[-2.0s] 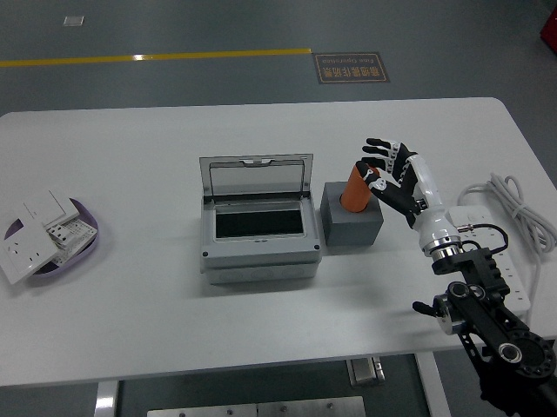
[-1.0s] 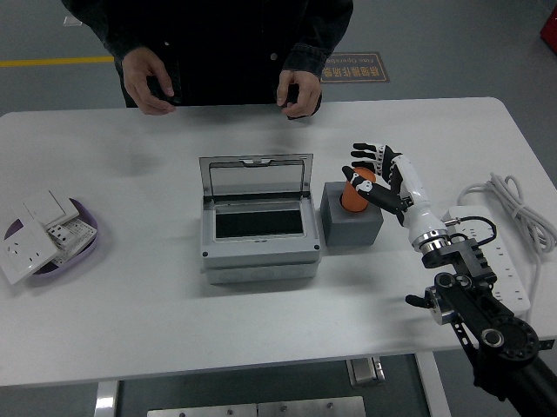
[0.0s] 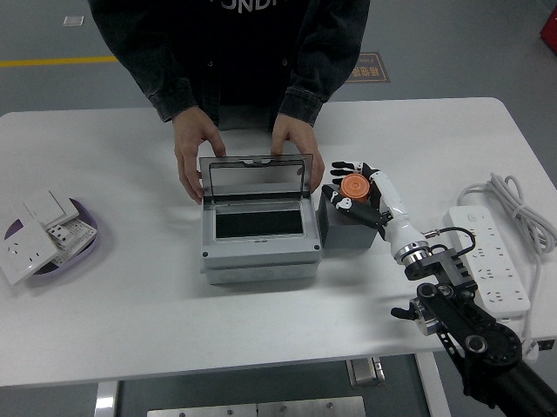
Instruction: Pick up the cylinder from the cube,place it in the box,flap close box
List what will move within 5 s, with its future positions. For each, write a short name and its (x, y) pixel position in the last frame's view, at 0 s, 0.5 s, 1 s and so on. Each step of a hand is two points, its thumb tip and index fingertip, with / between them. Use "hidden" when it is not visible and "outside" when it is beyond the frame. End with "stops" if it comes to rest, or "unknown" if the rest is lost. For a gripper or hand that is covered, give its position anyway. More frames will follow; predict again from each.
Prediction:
orange cylinder: (352, 194) (352, 194) (353, 196) (359, 175) (288, 172) (263, 199) (259, 216) (261, 218) hidden hidden hidden
white and black robot hand: (324, 187)/(332, 164) (329, 188)/(333, 166) (338, 193)/(332, 170) (338, 169)/(333, 150) (260, 182)/(251, 163) (241, 216)/(242, 173) (239, 233)/(233, 194) (237, 229)/(227, 192) (225, 197)/(220, 161) (242, 152)/(244, 115) (259, 172)/(259, 143)

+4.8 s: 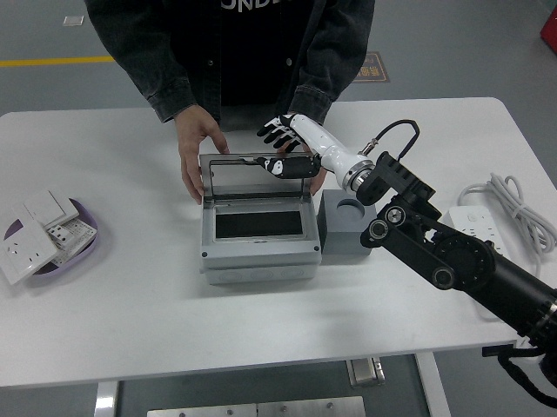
transparent hinged box lid: (257, 176) (257, 183) (257, 192) (258, 203) (259, 222) stops
white and black robot hand: (258, 161)/(259, 133) (261, 189)/(259, 157) (269, 207)/(264, 173) (280, 213)/(273, 179) (288, 228)/(278, 195) (298, 197)/(288, 176) (352, 125)/(346, 105) (439, 87)/(440, 60) (419, 100)/(420, 76) (407, 112)/(408, 89) (420, 113)/(422, 90)
human hand on the left: (226, 154)/(203, 195) (227, 155)/(202, 197) (227, 158)/(203, 200) (223, 160)/(203, 205) (219, 162)/(196, 212) (94, 83)/(64, 118) outside outside outside outside outside
human hand on the right: (282, 154)/(313, 189) (282, 157)/(314, 187) (281, 161)/(314, 188) (277, 166)/(312, 189) (274, 170)/(311, 188) (144, 104)/(143, 116) outside outside outside outside outside

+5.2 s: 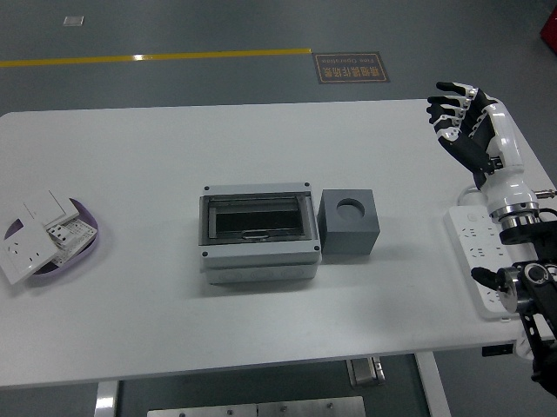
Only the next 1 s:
white and black robot hand: (433, 109)/(437, 85) (440, 105)/(447, 81) (443, 107)/(451, 83)

